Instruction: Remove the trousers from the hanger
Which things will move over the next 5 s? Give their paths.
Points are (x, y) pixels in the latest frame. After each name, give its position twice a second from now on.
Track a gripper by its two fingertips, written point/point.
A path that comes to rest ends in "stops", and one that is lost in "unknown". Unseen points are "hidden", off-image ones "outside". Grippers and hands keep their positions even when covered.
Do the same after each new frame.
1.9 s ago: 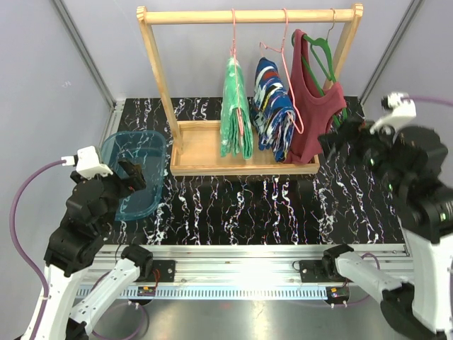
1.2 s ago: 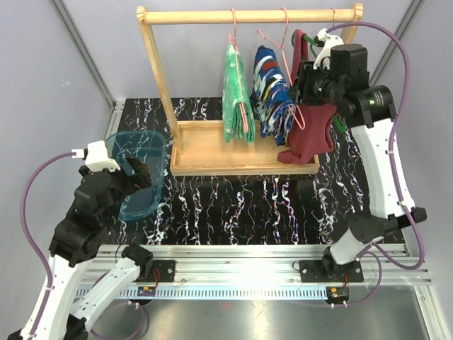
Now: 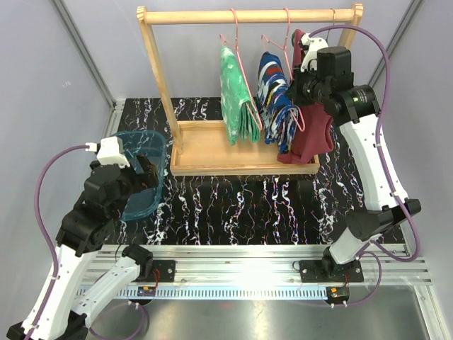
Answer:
blue patterned trousers: (277, 102) (279, 106) (283, 97) (289, 98) (309, 136) (305, 151) (304, 148) (299, 143) (296, 145) (300, 141) (294, 143)
pink wire hanger: (285, 74) (290, 68) (296, 58) (310, 64) (329, 108) (330, 127) (331, 128) (329, 125) (327, 126) (325, 122) (324, 123)
green tie-dye trousers: (238, 98) (233, 105) (232, 104) (241, 107) (227, 106) (240, 106) (230, 108) (238, 103) (241, 109) (237, 105) (239, 108)
robot's left gripper: (126, 170)/(155, 165) (127, 145)/(157, 142) (150, 127)/(179, 127) (191, 103)/(223, 116) (266, 137)/(295, 162) (293, 158)/(320, 183) (296, 156)/(320, 174) (305, 150)/(314, 157) (296, 150)/(308, 158) (288, 144)/(310, 159) (298, 146)/(313, 156)
robot's right gripper: (288, 94)/(288, 94) (292, 85)/(292, 85) (297, 69)/(297, 69) (307, 73)/(308, 73) (331, 119)/(332, 119) (328, 144)/(328, 144) (331, 144)/(331, 144) (328, 144)/(328, 144) (326, 144)/(327, 144) (325, 139)/(326, 138) (325, 140)/(325, 140)

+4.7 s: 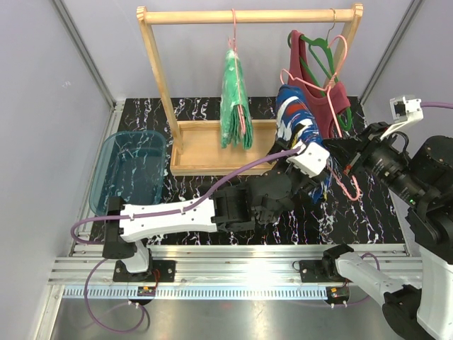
blue patterned trousers: (302, 140) (292, 144) (305, 144) (300, 140) (299, 139) (298, 141) (297, 146) (283, 116) (196, 95) (133, 91) (107, 121)
pink wire hanger: (324, 121) (325, 123) (328, 121) (327, 120) (327, 118) (321, 123) (313, 135) (310, 162) (310, 162) (310, 157) (309, 154)
green tie-dye trousers: (235, 103) (239, 110) (228, 103) (237, 107) (233, 106) (230, 105) (234, 108) (231, 104) (231, 99) (230, 95) (233, 102)
pink wire hanger: (236, 74) (238, 76) (233, 74) (237, 75) (234, 75) (233, 74) (235, 75) (234, 74) (228, 68) (224, 63) (234, 69)
robot's left gripper: (289, 142)/(315, 159) (302, 151)/(309, 157) (292, 149)/(307, 161) (299, 152)/(308, 159) (301, 153)/(304, 155) (294, 145)/(297, 147) (302, 140)/(305, 143) (290, 110)/(294, 113) (186, 39)/(191, 40) (102, 75)/(106, 74) (84, 107)/(88, 106)
robot's right gripper: (325, 139)/(325, 139) (328, 140)/(328, 140) (328, 137)/(329, 137) (328, 136)/(329, 136) (331, 135)/(331, 135) (324, 135)/(324, 135) (316, 152)/(316, 152) (312, 177)/(312, 177) (310, 179)/(310, 179) (312, 174)/(312, 174) (311, 171)/(311, 171)

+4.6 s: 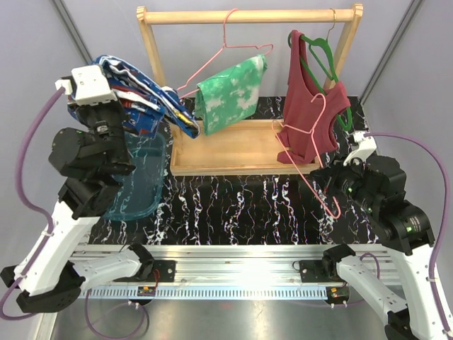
blue patterned trousers: (132, 96) (98, 130) (78, 157) (76, 164) (96, 169) (120, 173) (129, 175) (132, 175) (133, 177) stops
pink wire hanger: (309, 155) (308, 153) (306, 150) (305, 148) (305, 149) (306, 151) (305, 150) (303, 147) (305, 130) (301, 105) (302, 67)
green tie-dye trousers: (231, 93) (234, 105) (233, 105) (237, 105) (235, 106) (236, 106) (236, 104) (231, 100) (238, 107) (233, 104) (234, 107)
pink wire hanger: (224, 62) (237, 71) (242, 74) (237, 73) (227, 72) (226, 72) (228, 72) (227, 72) (233, 74) (233, 74) (236, 75)
robot's left gripper: (99, 81)/(103, 80) (72, 114)/(76, 113) (78, 143)/(81, 142) (82, 151)/(85, 151) (98, 163)/(101, 164) (126, 160)/(128, 161) (129, 160)/(141, 164) (115, 149)/(145, 148) (129, 158)/(153, 151) (136, 171)/(157, 163) (111, 148)/(137, 137)
robot's right gripper: (312, 172)/(312, 172) (311, 171)/(311, 171) (310, 171)/(310, 171) (308, 168)/(308, 168) (308, 171)/(308, 171) (310, 174)/(311, 174) (310, 174)/(310, 174) (308, 170)/(308, 170) (307, 159)/(307, 158) (306, 128)/(306, 128) (305, 89)/(305, 89)

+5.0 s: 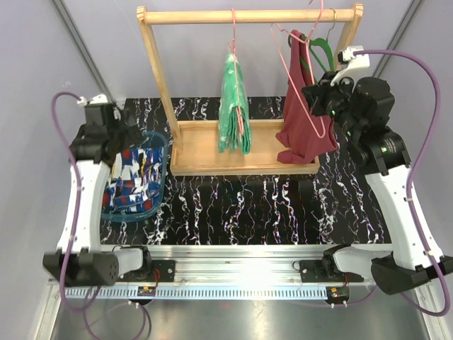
pink wire hanger: (302, 67) (298, 70) (295, 68) (293, 67) (295, 67) stops
green tie-dye trousers: (234, 107) (233, 103) (234, 105) (236, 106) (235, 102) (238, 105) (239, 99) (247, 100) (260, 114) (263, 119) (262, 120)
pink wire hanger: (236, 75) (236, 74) (238, 75) (239, 75) (241, 74) (245, 74) (247, 66) (261, 70) (275, 85) (277, 90) (277, 93)
robot's left gripper: (111, 148)/(137, 137) (96, 162)/(126, 149) (103, 160)/(133, 151) (110, 159)/(139, 150) (112, 159)/(142, 151) (127, 156)/(156, 151) (167, 138)/(194, 140) (208, 118)/(235, 132) (241, 114)/(266, 135) (257, 116)/(276, 132) (258, 118)/(275, 130)
robot's right gripper: (305, 89)/(305, 89) (295, 88)/(297, 88) (295, 87)/(325, 85) (251, 77)/(276, 71) (245, 93)/(246, 93) (247, 93)/(247, 93) (247, 82)/(247, 82) (254, 85)/(255, 85) (272, 103)/(272, 103) (275, 108)/(275, 108) (273, 110)/(273, 110)

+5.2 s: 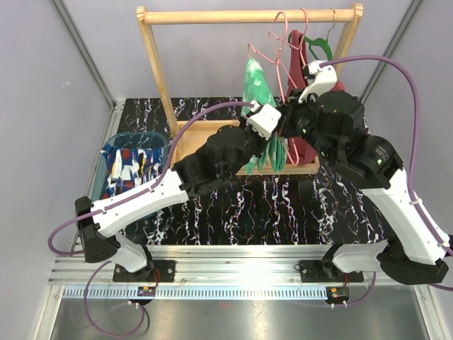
green tie-dye trousers: (262, 120) (258, 125) (245, 136) (212, 123) (169, 135) (122, 157) (109, 174) (123, 170) (127, 168) stops
pink wire hanger: (276, 93) (272, 101) (265, 120) (266, 146) (268, 149) (268, 139) (268, 129) (274, 123) (274, 120) (270, 103) (264, 75)
robot's left gripper: (263, 121)/(270, 126) (259, 122)/(261, 123) (236, 124)/(238, 125) (200, 104)/(202, 105) (154, 114)/(157, 114) (93, 144)/(96, 144) (112, 154)/(114, 154) (134, 149)/(135, 150) (139, 144)/(159, 146) (118, 148)/(142, 138) (132, 174)/(149, 157)
robot's right gripper: (272, 111)/(272, 111) (267, 119)/(267, 119) (265, 140)/(265, 140) (267, 162)/(267, 162) (271, 164)/(271, 164) (273, 152)/(273, 152) (271, 146)/(271, 146) (279, 143)/(279, 143) (278, 140)/(278, 140) (274, 129)/(274, 129) (270, 97)/(270, 97)

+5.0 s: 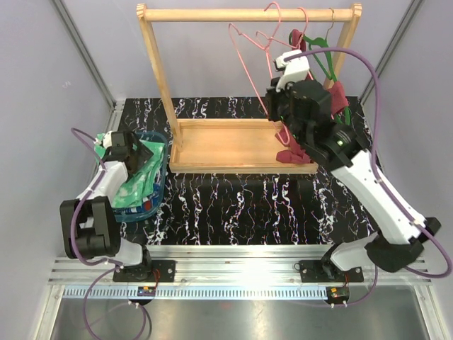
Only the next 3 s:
pink wire hanger: (264, 73) (266, 62) (268, 71) stops
robot's left gripper: (132, 174)/(148, 157) (109, 151)/(130, 133) (108, 162)/(136, 151) (112, 169)/(142, 164) (108, 173)/(139, 170) stops
robot's right gripper: (269, 95)/(269, 95) (270, 79)/(270, 79) (267, 94)/(271, 93) (273, 106)/(304, 101) (311, 158)/(342, 154) (319, 174)/(350, 174) (324, 176)/(355, 176)

